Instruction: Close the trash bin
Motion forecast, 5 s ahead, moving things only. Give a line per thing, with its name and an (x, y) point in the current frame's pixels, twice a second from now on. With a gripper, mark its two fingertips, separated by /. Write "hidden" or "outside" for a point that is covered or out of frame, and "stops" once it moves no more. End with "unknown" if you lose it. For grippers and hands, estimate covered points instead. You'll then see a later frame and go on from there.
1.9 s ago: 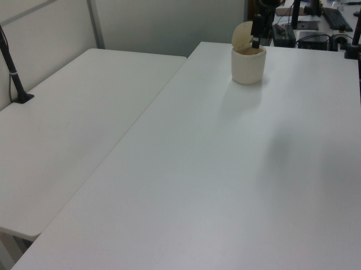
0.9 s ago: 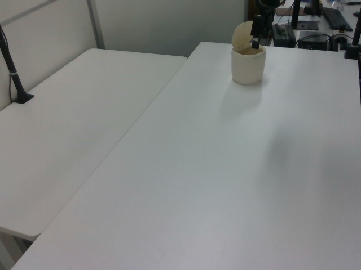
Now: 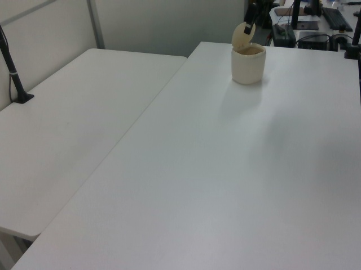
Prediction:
small cream trash bin with hinged lid: (248, 57) (248, 57) (248, 57) (248, 57) (248, 57) (247, 58) (247, 59) (247, 62) (247, 63) (243, 64) (242, 64)
gripper: (258, 25)/(247, 32) (247, 17)/(229, 16) (233, 9)/(229, 6) (236, 11)/(235, 11) (236, 19)/(236, 18) (240, 24)/(240, 24) (242, 33)/(242, 33) (243, 42)/(243, 42) (243, 51)/(243, 51) stops

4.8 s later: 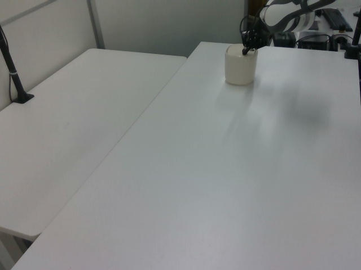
gripper: (244, 54)/(244, 53) (246, 52)/(246, 52) (250, 51)/(250, 51) (250, 50)/(250, 50) (250, 47)/(250, 47) (253, 45)/(253, 45) (254, 46)/(254, 46) (253, 46)/(253, 46) (252, 41)/(251, 41) (248, 25)/(248, 25) (262, 30)/(253, 28)

